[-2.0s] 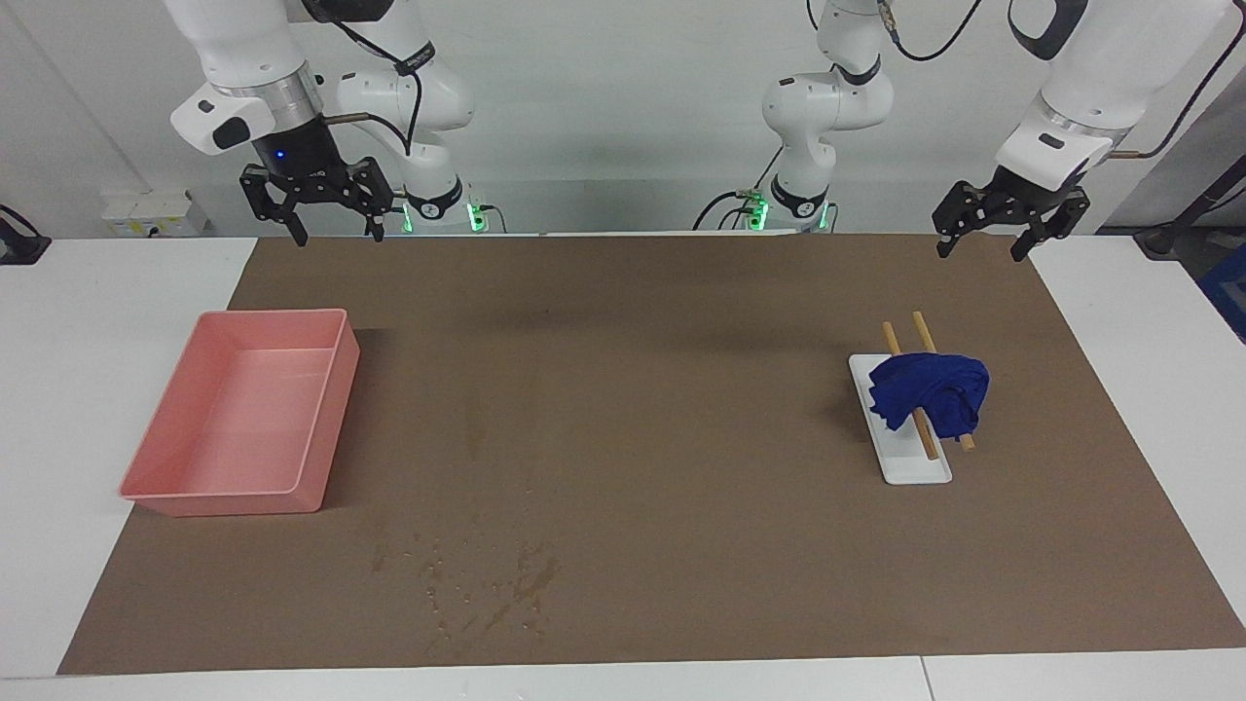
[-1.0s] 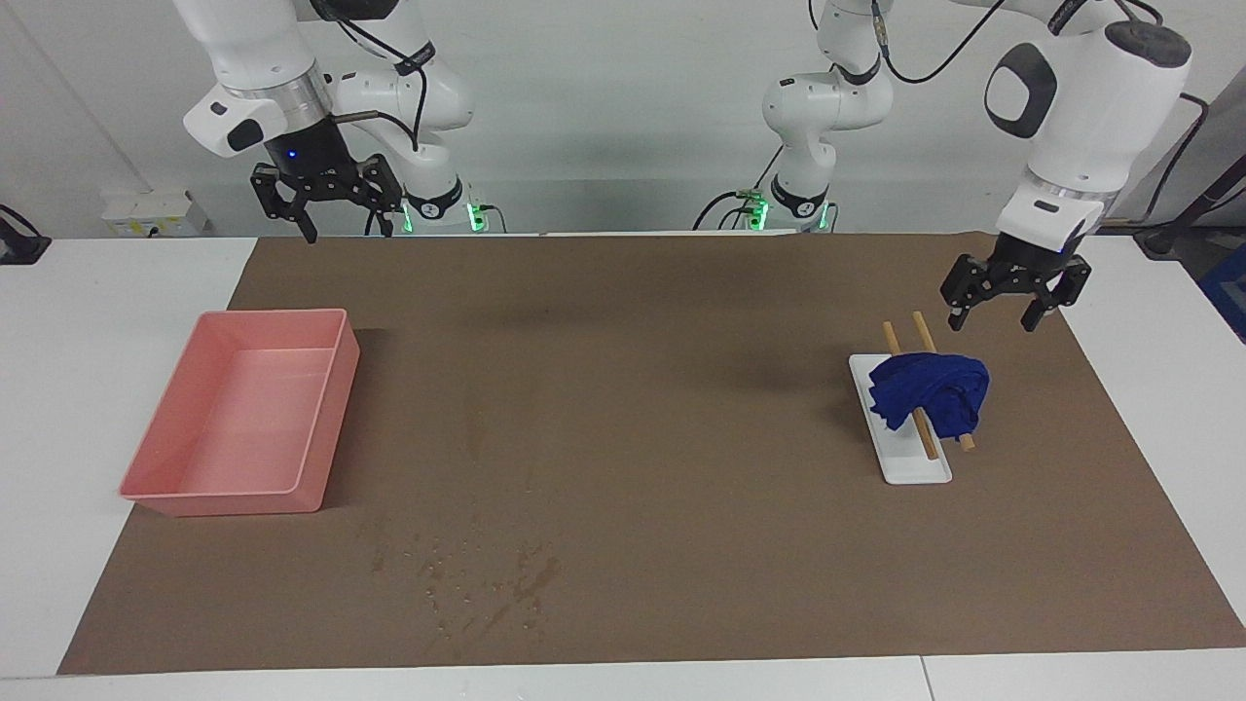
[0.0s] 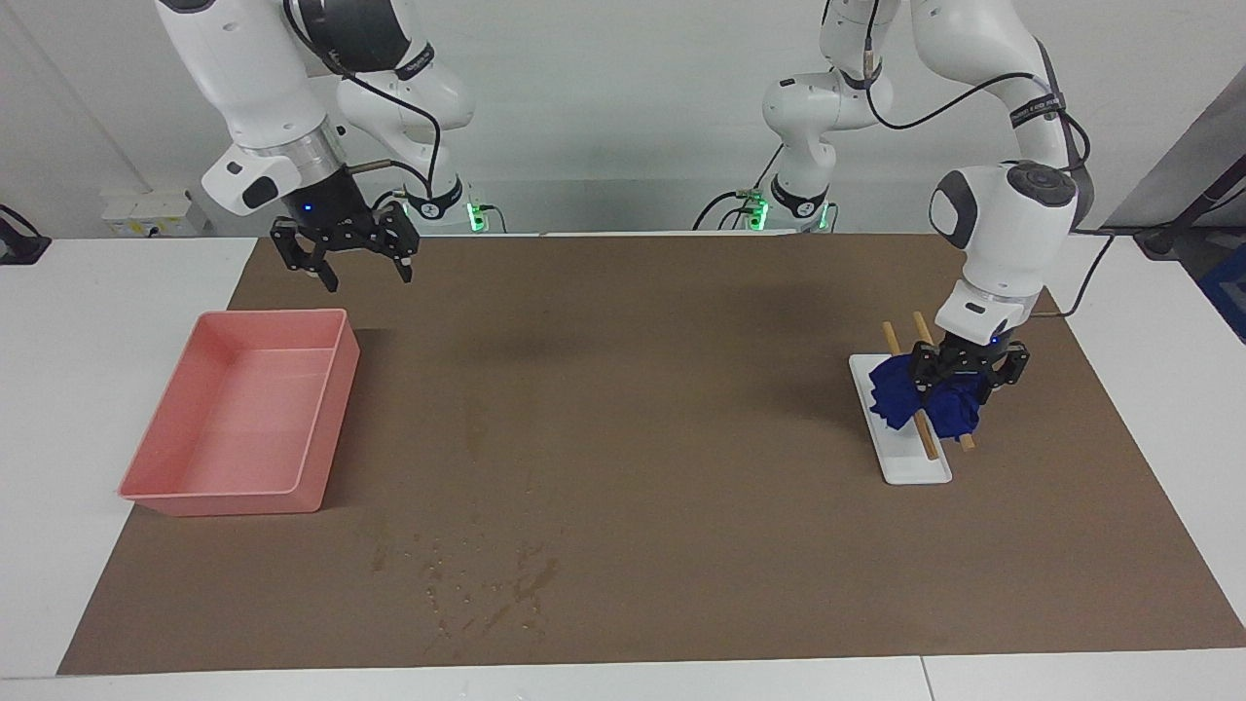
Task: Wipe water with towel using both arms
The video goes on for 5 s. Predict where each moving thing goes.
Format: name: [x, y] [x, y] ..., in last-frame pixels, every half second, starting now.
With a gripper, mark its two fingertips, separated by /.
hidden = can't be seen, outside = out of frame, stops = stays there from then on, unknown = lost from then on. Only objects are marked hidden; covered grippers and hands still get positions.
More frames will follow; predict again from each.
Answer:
blue towel: [931, 391] [927, 393] [918, 388] [840, 389] [700, 375] [638, 363] [623, 365] [593, 378] [489, 417] [466, 419] [479, 407]
robot's left gripper: [932, 402]/[979, 401] [949, 400]/[966, 400] [946, 381]/[950, 380] [811, 369]/[811, 367] [683, 354]/[682, 351] [648, 346]/[647, 343] [643, 346]/[642, 343] [650, 356]/[642, 332] [749, 376]/[754, 345] [840, 356]/[893, 342] [899, 292]/[968, 293]
robot's right gripper: [360, 291]/[427, 284] [451, 300]/[510, 298] [486, 318]/[525, 329] [568, 341]/[579, 369] [622, 360]/[622, 395] [634, 356]/[634, 389] [642, 375]/[643, 381] [625, 387]/[625, 387] [492, 421]/[492, 421] [496, 398]/[496, 398] [496, 383]/[496, 383]

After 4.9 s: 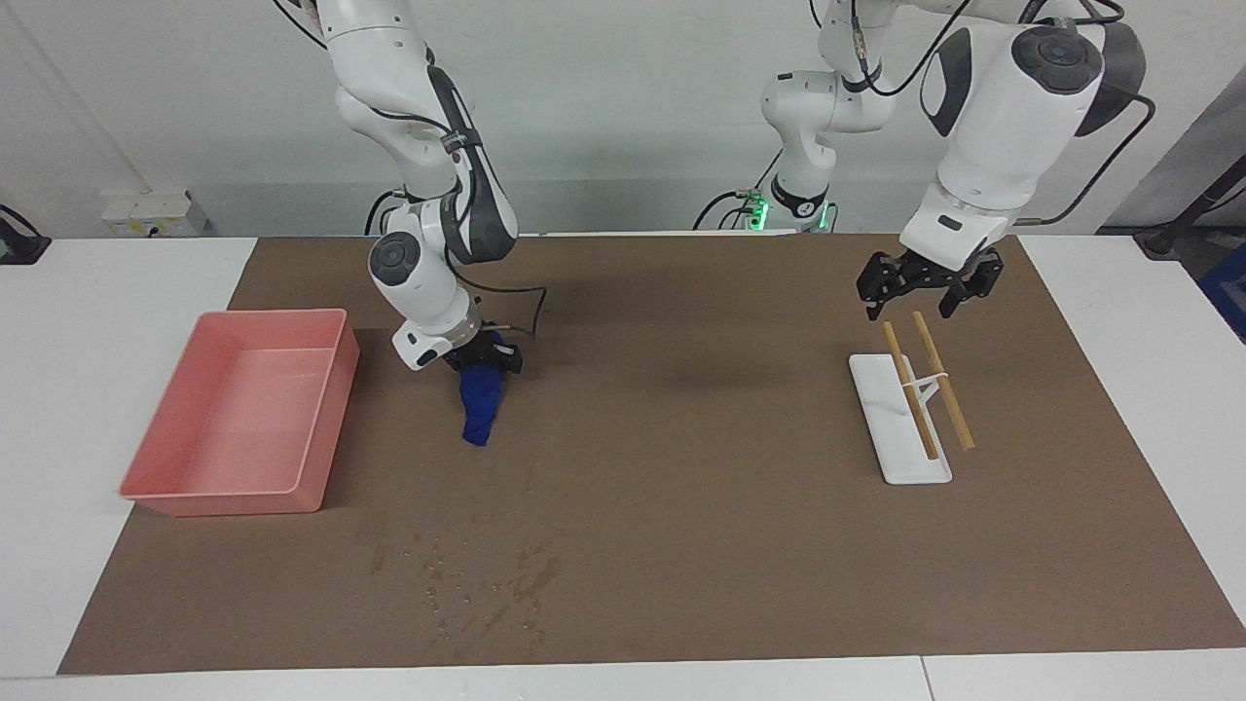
blue towel: [481, 399] [472, 431] [466, 470] [446, 497] [394, 465] [286, 407] [219, 408] [261, 429] [276, 436] stops
robot's left gripper: [883, 308]/[951, 306] [934, 254]/[1002, 255] [913, 259]/[980, 262] [918, 259]/[985, 261] [925, 260]/[991, 263] [934, 237]/[1002, 239] stops
robot's right gripper: [498, 376]/[498, 376] [489, 416]/[489, 416] [486, 467]/[486, 467] [470, 496]/[470, 496] [411, 467]/[411, 467] [300, 394]/[300, 394] [220, 397]/[242, 391] [210, 379]/[282, 358] [318, 298]/[392, 280] [322, 285]/[397, 266] [314, 282]/[391, 267]

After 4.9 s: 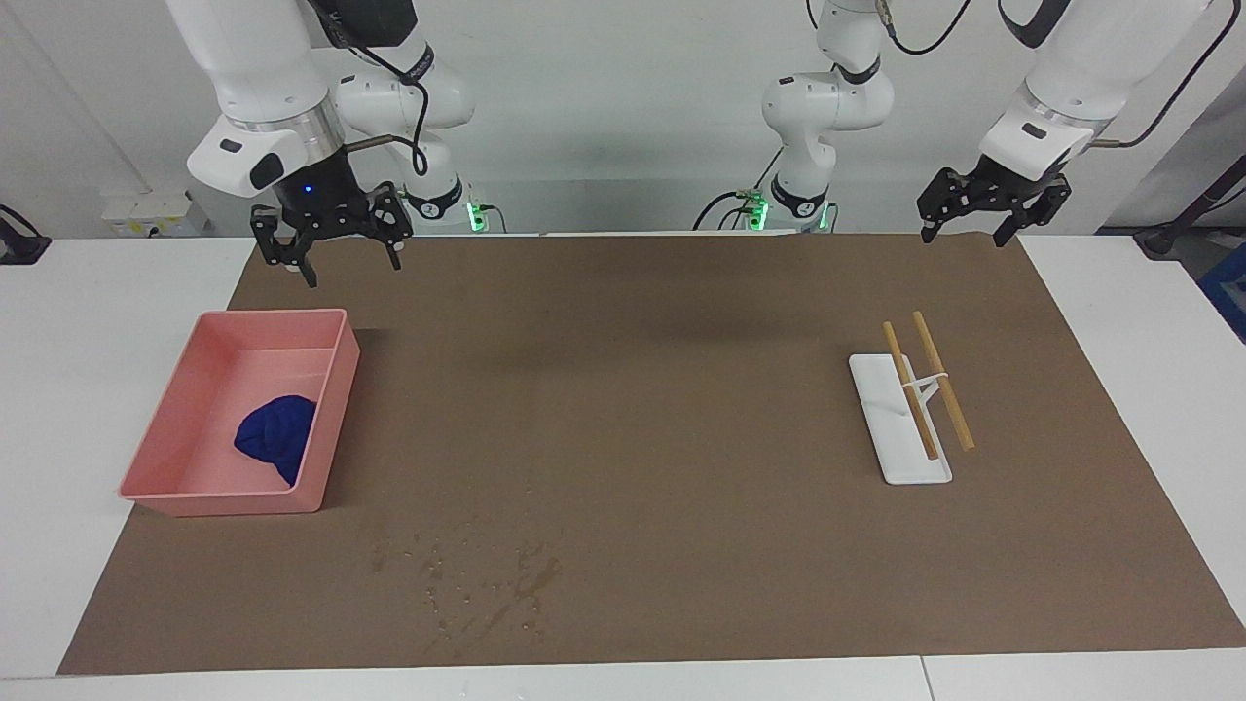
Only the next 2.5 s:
robot's right gripper: [315, 281]/[392, 265] [305, 284]/[383, 269] [295, 284]/[373, 271] [295, 283]/[373, 270] [253, 279]/[331, 270] [216, 276]/[294, 271]

